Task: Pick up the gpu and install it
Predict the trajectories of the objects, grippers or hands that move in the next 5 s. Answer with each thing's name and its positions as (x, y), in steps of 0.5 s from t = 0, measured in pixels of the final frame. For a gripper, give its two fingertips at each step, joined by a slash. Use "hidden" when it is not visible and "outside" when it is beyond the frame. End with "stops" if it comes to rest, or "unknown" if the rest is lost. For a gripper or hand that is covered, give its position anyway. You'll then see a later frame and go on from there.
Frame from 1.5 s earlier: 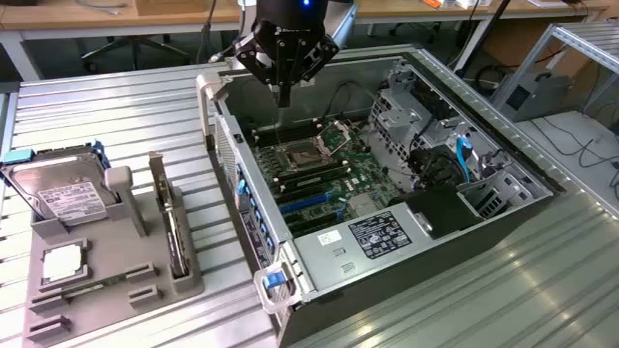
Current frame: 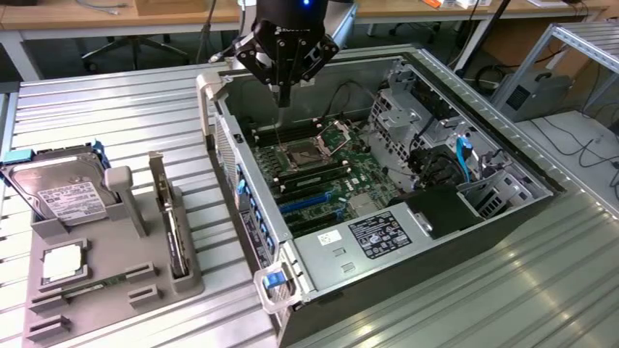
black two-finger gripper: (280, 105)/(287, 105) (274, 107)/(281, 107) (268, 108)/(275, 108) (262, 109)/(268, 109) (252, 110)/(259, 110) (240, 112)/(247, 112) (228, 114)/(235, 114) (216, 116)/(222, 116) (203, 118)/(210, 118) (191, 121)/(198, 120) (178, 123)/(185, 123)

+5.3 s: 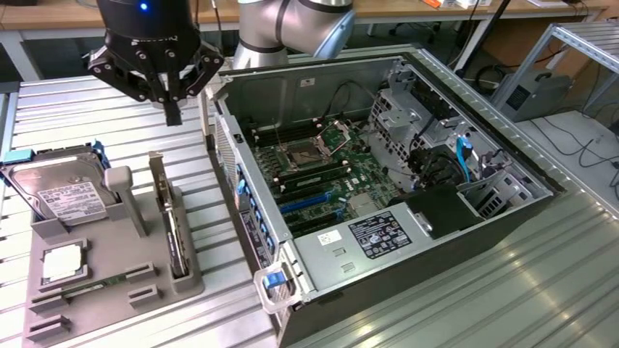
black two-finger gripper: (170, 125)/(178, 124) (164, 126)/(172, 125) (158, 127)/(166, 126) (152, 128)/(160, 127) (147, 129)/(156, 128) (147, 130)/(156, 129) (148, 135)/(156, 134) (148, 142)/(157, 141) (147, 148)/(156, 147) (146, 157)/(155, 156) (144, 167)/(152, 166)

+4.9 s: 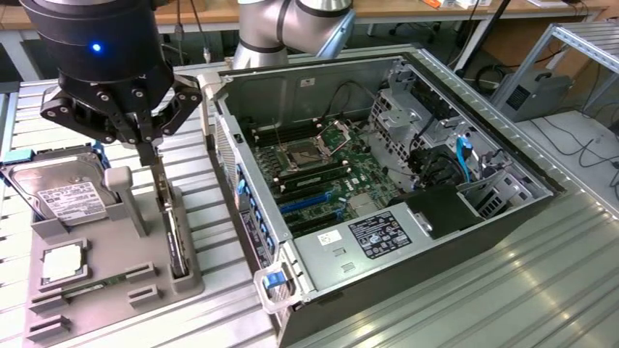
black two-finger gripper: (144, 165)/(153, 164) (142, 172)/(151, 171) (140, 176)/(151, 175) (138, 177)/(154, 175) (136, 178)/(157, 174) (133, 179)/(159, 174) (132, 181)/(162, 175) (130, 183)/(165, 177) (129, 186)/(168, 179) (128, 189)/(171, 181) (130, 194)/(173, 185)

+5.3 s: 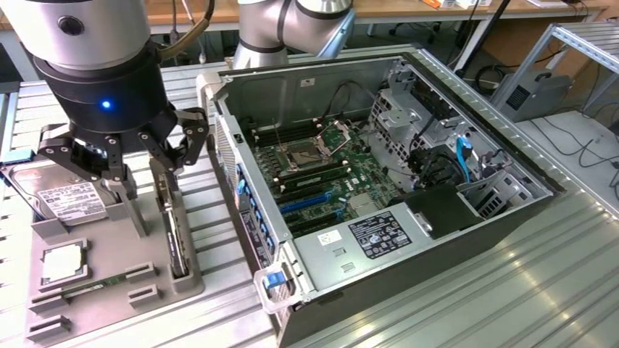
black two-finger gripper: (132, 198)/(174, 189) (134, 202)/(176, 194) (136, 206)/(177, 198) (138, 210)/(178, 202) (140, 215)/(179, 207) (142, 219)/(181, 212) (143, 223)/(181, 214) (144, 226)/(182, 217) (145, 228)/(182, 220) stops

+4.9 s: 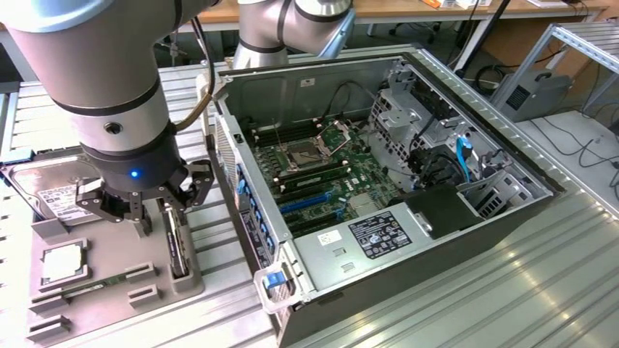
black two-finger gripper: (148, 232)/(185, 223) (150, 231)/(186, 223) (151, 231)/(187, 223) (153, 233)/(188, 225) (154, 235)/(189, 227) (155, 239)/(189, 231) stops

